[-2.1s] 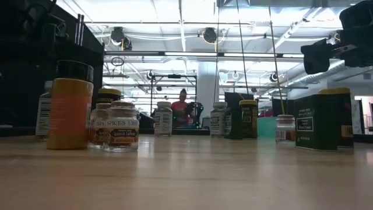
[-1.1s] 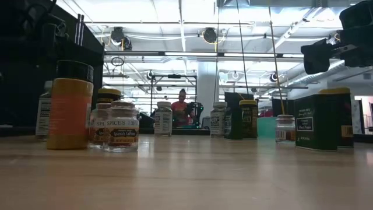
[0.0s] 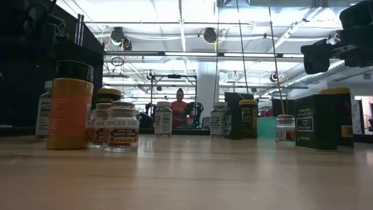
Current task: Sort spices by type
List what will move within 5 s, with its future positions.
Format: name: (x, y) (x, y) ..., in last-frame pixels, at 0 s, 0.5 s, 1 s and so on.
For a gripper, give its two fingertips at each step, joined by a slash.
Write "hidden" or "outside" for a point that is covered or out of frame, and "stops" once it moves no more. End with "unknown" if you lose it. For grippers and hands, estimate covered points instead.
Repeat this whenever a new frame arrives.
robot's left gripper: (103, 65)/(101, 59) (103, 65)/(101, 59) (103, 65)/(101, 59) (103, 65)/(101, 59) (103, 46)/(98, 33) (104, 16)/(94, 0) (133, 23)/(130, 11) (135, 22)/(132, 8) (132, 43)/(134, 34) (123, 49)/(124, 44) (122, 43)/(125, 40)
robot's right gripper: (339, 35)/(303, 50) (339, 35)/(303, 50) (339, 35)/(303, 50) (338, 40)/(303, 45) (310, 11)/(290, 27) outside/(273, 13) (247, 12)/(252, 29) (237, 32)/(244, 45) (236, 36)/(242, 46) (228, 16)/(234, 33) (221, 30)/(235, 44)

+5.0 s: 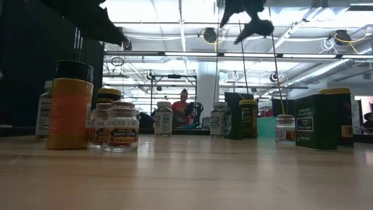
dark green black pepper tin: (233, 123) (233, 123) (233, 123) (233, 123) (232, 123) (230, 121) (227, 117) (223, 114) (272, 74) (320, 34) (359, 2)
robot's right gripper: (221, 30)/(235, 44) (228, 64)/(247, 72) (225, 89)/(245, 92) (222, 98)/(242, 100) (221, 112)/(239, 112) (220, 112)/(237, 112) (225, 131)/(234, 130) (222, 120)/(228, 119) (224, 86)/(227, 89) (265, 42)/(268, 47) outside

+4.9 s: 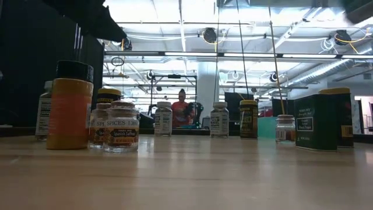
robot's left gripper: (123, 40)/(126, 37) (123, 41)/(127, 38) (124, 38)/(129, 33) (124, 38)/(129, 32) (124, 38)/(129, 33) (124, 39)/(129, 33) (124, 38)/(129, 33) (124, 38)/(129, 33) (139, 31)/(141, 21) (179, 16)/(182, 8) (209, 50)/(212, 46)
robot's right gripper: outside outside outside outside outside outside outside outside (316, 30)/(326, 35) (287, 23)/(294, 26) (273, 9)/(279, 14)

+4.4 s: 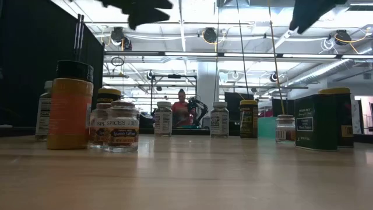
white-capped bagel seasoning jar: (220, 120) (220, 120) (220, 120) (220, 120) (220, 120) (215, 126) (210, 130) stops
robot's left gripper: (171, 17)/(173, 7) (204, 41)/(208, 37) (219, 75)/(224, 73) (216, 88)/(224, 86) (217, 101)/(226, 101) (216, 107)/(226, 107) (216, 107)/(224, 108) (205, 106)/(210, 111) (208, 113)/(208, 113) (205, 116)/(205, 116) (208, 101)/(208, 101)
robot's right gripper: (292, 30)/(299, 33) (272, 8)/(278, 13) (277, 11)/(283, 15) (277, 11)/(283, 15) (277, 11)/(283, 15) (278, 12)/(284, 16) (278, 12)/(284, 16) (277, 11)/(283, 15) stops

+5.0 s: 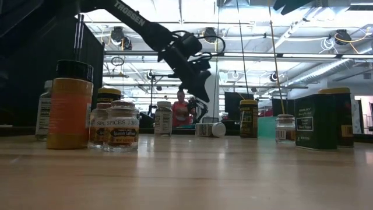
robot's left gripper: (208, 101)/(208, 101) (208, 120)/(208, 120) (206, 120)/(206, 120) (198, 124)/(198, 124) (208, 115)/(208, 115) (209, 115)/(211, 115) (213, 116)/(215, 114) (213, 43)/(215, 40) outside outside outside
robot's right gripper: (275, 11)/(281, 15) (264, 16)/(268, 19) (264, 18)/(266, 19) (264, 19)/(266, 19) (264, 18)/(266, 19) (263, 18)/(265, 19) (263, 18)/(265, 19) (261, 21)/(263, 22) (216, 67)/(216, 67) (211, 108)/(211, 108) (213, 120)/(213, 120)

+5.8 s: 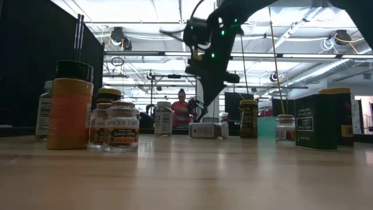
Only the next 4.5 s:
robot's left gripper: outside outside outside (182, 73)/(182, 72) (199, 38)/(197, 38) (204, 95)/(202, 96) (209, 102)/(201, 106) (209, 117)/(197, 122) (211, 129)/(199, 134) (209, 135)/(198, 139)
robot's right gripper: (208, 106)/(208, 106) (207, 120)/(207, 120) (228, 71)/(228, 71) (257, 18)/(257, 18) (258, 16)/(258, 16) (258, 21)/(258, 21) (262, 26)/(262, 26) stops

